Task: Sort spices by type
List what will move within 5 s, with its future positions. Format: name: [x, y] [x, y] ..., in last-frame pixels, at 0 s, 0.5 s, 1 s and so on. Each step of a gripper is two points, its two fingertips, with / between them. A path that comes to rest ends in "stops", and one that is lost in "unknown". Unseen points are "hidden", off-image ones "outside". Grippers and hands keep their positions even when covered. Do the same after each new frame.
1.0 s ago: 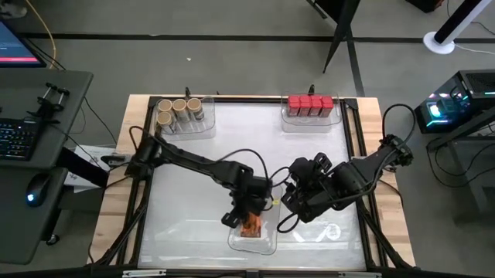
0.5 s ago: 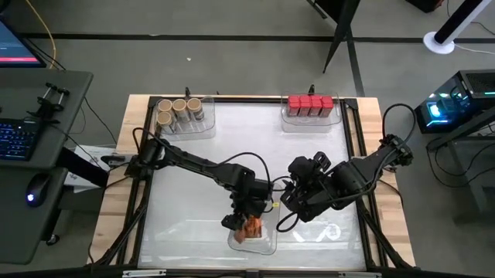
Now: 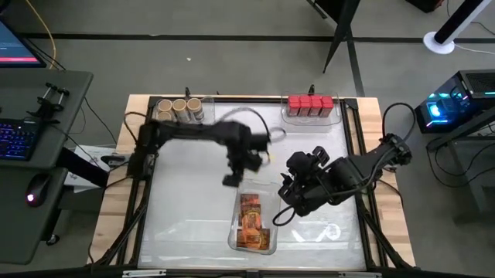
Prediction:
robot's left gripper: [243, 179]/[239, 190] [223, 156]/[223, 166] [202, 151]/[201, 153] [198, 155]/[198, 155] stops
robot's right gripper: [283, 173]/[292, 163] [282, 156]/[288, 148] [292, 148]/[292, 148] [300, 159]/[300, 159] [298, 142]/[298, 142] [305, 150]/[305, 150] [303, 161]/[303, 161] [306, 159]/[306, 159] [313, 149]/[313, 149] stops

